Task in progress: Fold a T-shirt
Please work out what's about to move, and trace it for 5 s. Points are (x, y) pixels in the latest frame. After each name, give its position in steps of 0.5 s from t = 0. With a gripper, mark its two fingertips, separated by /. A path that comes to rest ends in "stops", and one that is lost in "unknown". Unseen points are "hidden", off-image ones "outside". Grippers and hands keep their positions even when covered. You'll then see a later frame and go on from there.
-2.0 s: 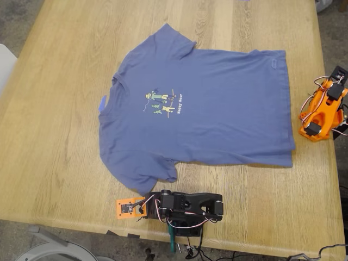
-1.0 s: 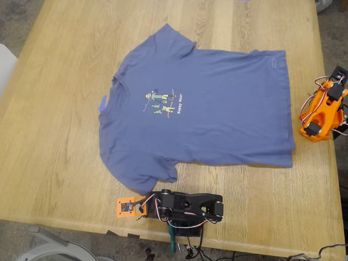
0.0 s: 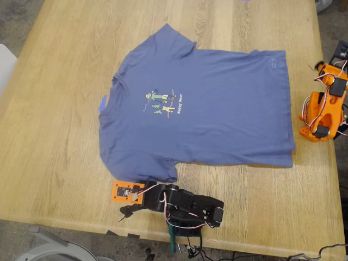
left gripper: (123, 212)/(126, 198) (113, 212)/(121, 182) (115, 225)/(116, 185) (106, 170)/(121, 141) (107, 143)/(125, 120) (116, 134)/(129, 115) (109, 130)/(124, 113) (103, 128)/(118, 112) (97, 133)/(112, 116) (92, 137)/(107, 120) (92, 139)/(105, 123)
right gripper: (318, 65)/(330, 67) (302, 52)/(328, 49) (302, 54)/(326, 44) (285, 63)/(299, 46) (261, 78)/(267, 59) (232, 98)/(232, 79) (218, 103)/(218, 85) (207, 107)/(207, 90) (208, 113)/(208, 97) (209, 118)/(209, 102) (212, 121)/(212, 105)

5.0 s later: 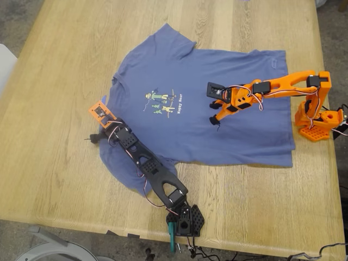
blue T-shirt: (192, 108) (192, 108) (192, 108) (192, 108) (193, 107) (193, 107) (195, 107) (197, 106) (200, 104) (203, 101) (212, 97)
left gripper: (92, 139)/(105, 123) (98, 135)/(106, 124) (103, 130)/(106, 126) (106, 129)/(109, 125) (110, 127)/(113, 123) (114, 125)/(116, 121) (122, 121)/(125, 118) (132, 116)/(135, 113) (149, 107)/(152, 106) (167, 98)/(171, 97) (198, 94)/(202, 95)
right gripper: (212, 121)/(212, 105) (212, 119)/(212, 105) (215, 126)/(214, 111) (210, 130)/(209, 115) (208, 133)/(207, 118) (205, 136)/(204, 121) (203, 135)/(202, 122) (200, 130)/(200, 123) (200, 119)/(200, 115) (201, 108)/(201, 104) (212, 95)/(212, 91)

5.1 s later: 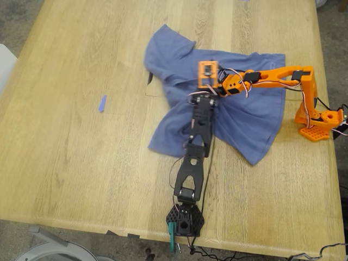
blue T-shirt: (213, 96) (231, 97) (231, 94) (232, 94) (231, 92) (231, 92) (231, 92) (231, 92) (229, 92) (227, 91) (224, 87)
left gripper: (204, 94)/(208, 94) (245, 102)/(249, 104) (262, 116)/(266, 119) (261, 122)/(266, 126) (262, 126)/(284, 145) (263, 126)/(280, 140) (264, 126)/(276, 136) (265, 126)/(272, 132) (259, 122)/(265, 126) (253, 118)/(257, 121) (239, 106)/(243, 108)
right gripper: (214, 92)/(214, 88) (225, 82)/(226, 78) (225, 83)/(225, 79) (226, 84)/(226, 80) (227, 84)/(227, 80) (228, 84)/(228, 81) (228, 84)/(228, 81) (228, 84)/(228, 81) (230, 82)/(230, 79) (231, 79)/(231, 76) (234, 74)/(234, 70)

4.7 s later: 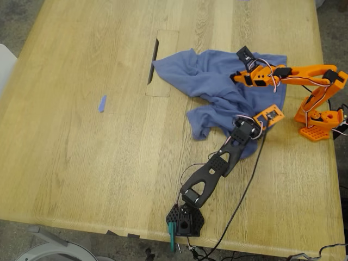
blue T-shirt: (227, 90) (222, 85) (220, 80) (222, 76) (226, 74) (230, 73) (240, 69) (251, 65) (266, 60) (285, 56) (297, 59)
left gripper: (250, 116)/(254, 119) (232, 100)/(236, 102) (219, 86)/(223, 87) (213, 76)/(217, 77) (210, 69)/(214, 71) (207, 65)/(211, 67) (209, 59)/(214, 60) (212, 52)/(217, 52) (223, 48)/(229, 48) (248, 49)/(257, 52) (274, 60)/(287, 70)
right gripper: (231, 78)/(232, 75) (235, 70)/(236, 67) (241, 61)/(243, 57) (249, 50)/(251, 46) (258, 39)/(261, 35) (267, 29)/(271, 25) (278, 20)/(282, 16) (289, 11)/(293, 7) (306, 4)/(310, 1) (329, 0)/(334, 0) (343, 0)/(347, 0)

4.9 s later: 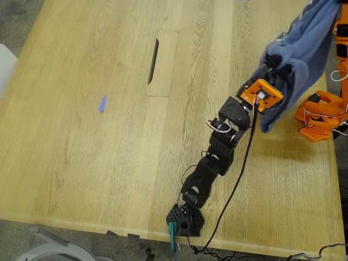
blue T-shirt: (296, 59) (298, 59) (288, 70) (276, 87) (267, 95) (260, 99) stops
left gripper: (273, 58)/(287, 68) (276, 69)/(288, 79) (262, 84)/(272, 95) (238, 101)/(248, 113) (226, 104)/(237, 114) (216, 102)/(229, 110) (233, 106)/(246, 114) (250, 109)/(262, 118) (255, 105)/(269, 119) (256, 105)/(272, 121) (263, 113)/(274, 125)
right gripper: (344, 0)/(347, 0) (339, 1)/(344, 0) (320, 15)/(324, 11) (291, 30)/(295, 26) (272, 45)/(275, 40) (255, 59)/(258, 55) (256, 60)/(259, 55) (257, 60)/(260, 55) stops

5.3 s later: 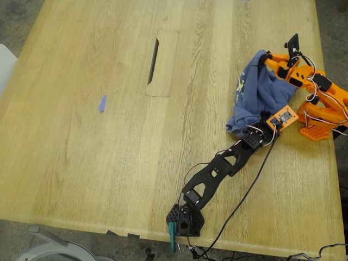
blue T-shirt: (261, 98) (261, 98) (262, 98) (262, 99) (261, 100) (250, 98) (241, 98) (236, 98) (237, 100) (244, 103) (245, 107)
left gripper: (265, 114)/(272, 122) (265, 111)/(272, 118) (266, 109)/(271, 113) (259, 103)/(263, 107) (246, 96)/(250, 99) (224, 86)/(228, 88) (208, 79)/(212, 80) (215, 83)/(218, 85) (238, 95)/(242, 98) (257, 107)/(261, 110) (270, 116)/(273, 120)
right gripper: (259, 60)/(262, 56) (260, 59)/(263, 55) (262, 58)/(264, 54) (259, 58)/(262, 54) (251, 58)/(254, 54) (233, 53)/(235, 49) (219, 49)/(221, 45) (217, 49)/(218, 45) (232, 53)/(233, 49) (258, 61)/(258, 58) (269, 78)/(269, 74)

